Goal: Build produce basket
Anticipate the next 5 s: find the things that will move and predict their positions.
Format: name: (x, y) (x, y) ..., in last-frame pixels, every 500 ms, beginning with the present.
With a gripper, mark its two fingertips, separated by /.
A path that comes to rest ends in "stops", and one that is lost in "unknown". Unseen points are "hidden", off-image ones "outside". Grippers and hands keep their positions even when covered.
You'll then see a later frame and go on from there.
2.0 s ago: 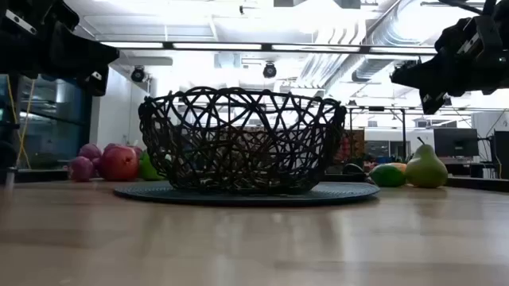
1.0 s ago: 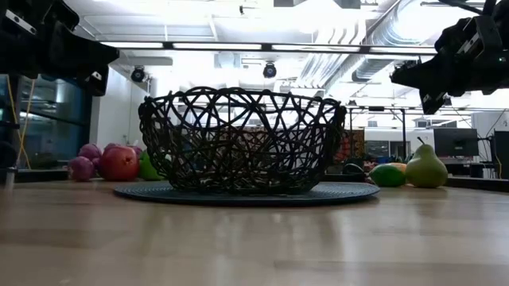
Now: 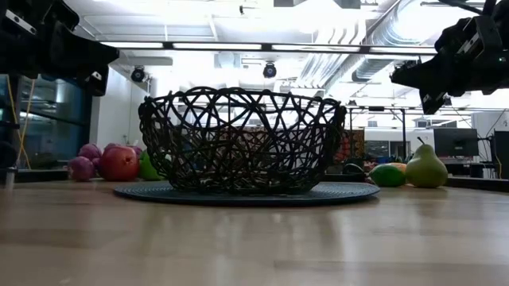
robot's left gripper: (118, 53)/(117, 53) (118, 53)/(117, 53) (118, 53)/(117, 53) (118, 53)/(117, 53) (118, 33)/(118, 32) (144, 13)/(144, 12) (168, 1)/(168, 1) (170, 7)/(170, 7) (166, 3)/(166, 3) stops
robot's right gripper: (390, 80)/(390, 80) (390, 80)/(390, 80) (390, 80)/(390, 80) (390, 80)/(390, 80) (390, 80)/(390, 80) (390, 80)/(390, 80) (390, 80)/(390, 80) (406, 12)/(406, 12) (374, 31)/(375, 36) (368, 76)/(383, 89) (389, 145)/(398, 146)

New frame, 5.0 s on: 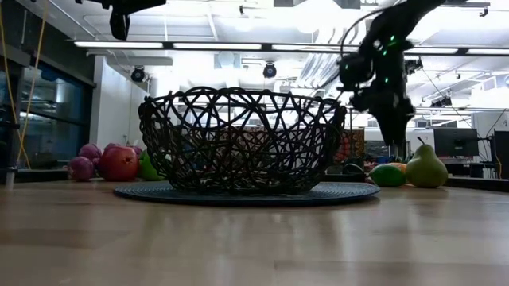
purple grape bunch: (106, 161) (106, 161) (106, 161) (106, 161) (106, 161) (106, 161) (106, 161) (107, 161) (110, 162) (114, 157) (138, 123)
robot's left gripper: (166, 1)/(166, 1) (166, 2)/(166, 2) (174, 30)/(176, 28) (162, 96)/(175, 96) (126, 121)/(143, 127) (85, 130)/(109, 134) (72, 151)/(99, 156) (67, 167)/(97, 170) (75, 169)/(103, 171) (78, 171)/(96, 172) (107, 119)/(123, 117)
robot's right gripper: (389, 145)/(398, 146) (377, 157)/(386, 156) (334, 98)/(349, 108) (334, 94)/(350, 105) (335, 94)/(350, 105) (331, 91)/(346, 102) stops

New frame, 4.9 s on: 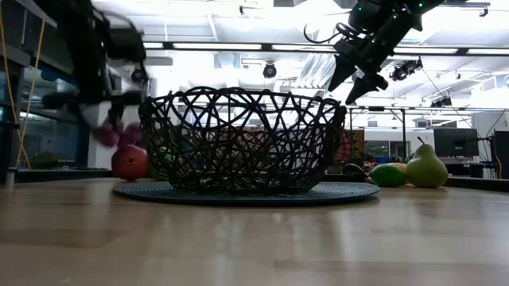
purple grape bunch: (130, 137) (173, 67) (233, 55) (266, 61) (258, 92) (252, 119) (249, 141) (247, 148) stops
black wire basket: (243, 141) (243, 141) (243, 141) (243, 141) (243, 141) (243, 141) (235, 126) (231, 134) stops
robot's left gripper: (100, 136)/(116, 135) (138, 68)/(151, 64) (189, 49)/(199, 39) (204, 76)/(216, 65) (198, 96)/(211, 85) (187, 114)/(199, 106) (186, 151)/(198, 147) (197, 138)/(212, 129) (218, 83)/(232, 66) outside outside
robot's right gripper: (330, 91)/(346, 102) (328, 89)/(343, 100) (330, 58)/(344, 73) (336, 55)/(351, 69) (336, 55)/(351, 69) (336, 55)/(351, 69) (336, 55)/(351, 70) (336, 55)/(351, 69) (335, 52)/(349, 68) (333, 18)/(339, 44) outside/(324, 28)

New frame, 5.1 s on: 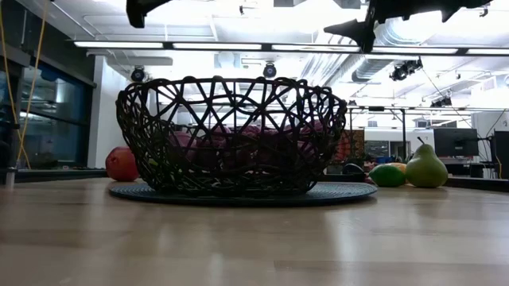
green lime: (387, 176) (387, 176) (387, 176) (387, 176) (387, 176) (386, 175) (384, 174) (351, 114) (312, 22) (294, 10) (279, 26)
robot's left gripper: outside outside outside outside outside outside outside (181, 0)/outside (181, 1)/outside stops
robot's right gripper: outside/(324, 28) outside/(324, 28) (332, 33)/(342, 56) (368, 122)/(382, 121) (378, 165)/(386, 157) (383, 178)/(390, 169) (385, 179)/(390, 173) (350, 124)/(355, 126) (308, 8)/(309, 22) outside/(300, 11) outside/(300, 11)

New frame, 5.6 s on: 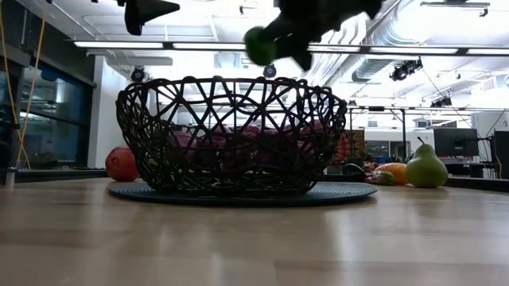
purple grape bunch: (247, 149) (247, 149) (247, 149) (247, 149) (247, 149) (247, 149) (247, 149) (247, 147) (250, 145) (256, 146) (251, 132)
green lime: (260, 46) (248, 108) (255, 125) (256, 133) (237, 157) (223, 161) (223, 162) (223, 162) (229, 161) (242, 161) (240, 161)
black wire basket: (231, 137) (231, 137) (231, 137) (231, 137) (231, 137) (231, 137) (231, 137) (231, 137) (235, 137) (245, 137) (242, 137)
dark round placemat: (243, 192) (243, 192) (243, 192) (243, 192) (243, 192) (243, 192) (243, 192) (243, 192) (246, 192) (253, 192) (253, 192)
robot's right gripper: (259, 42)/(261, 57) (249, 110)/(249, 122) (260, 124)/(261, 135) (258, 122)/(259, 134) (258, 105)/(259, 124) (271, 58)/(280, 84) (271, 98)/(295, 121) (267, 133)/(294, 145) (285, 141)/(297, 146) (287, 143)/(289, 143) (282, 128)/(282, 128)

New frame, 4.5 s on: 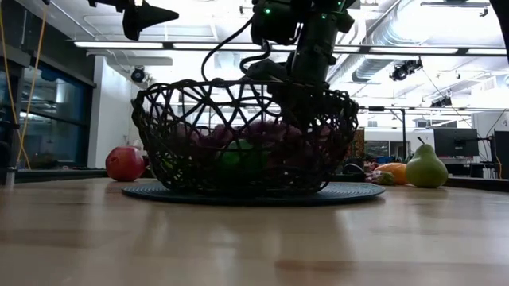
purple grape bunch: (256, 146) (251, 132) (258, 95) (267, 44) hidden hidden hidden hidden hidden hidden hidden
robot's left gripper: (179, 16)/outside (179, 16)/outside (179, 16)/outside outside outside outside outside outside outside outside outside
robot's right gripper: (287, 143)/(289, 143) (282, 128)/(282, 128) (283, 79)/(283, 79) (299, 41)/(299, 41) outside outside outside outside outside outside outside

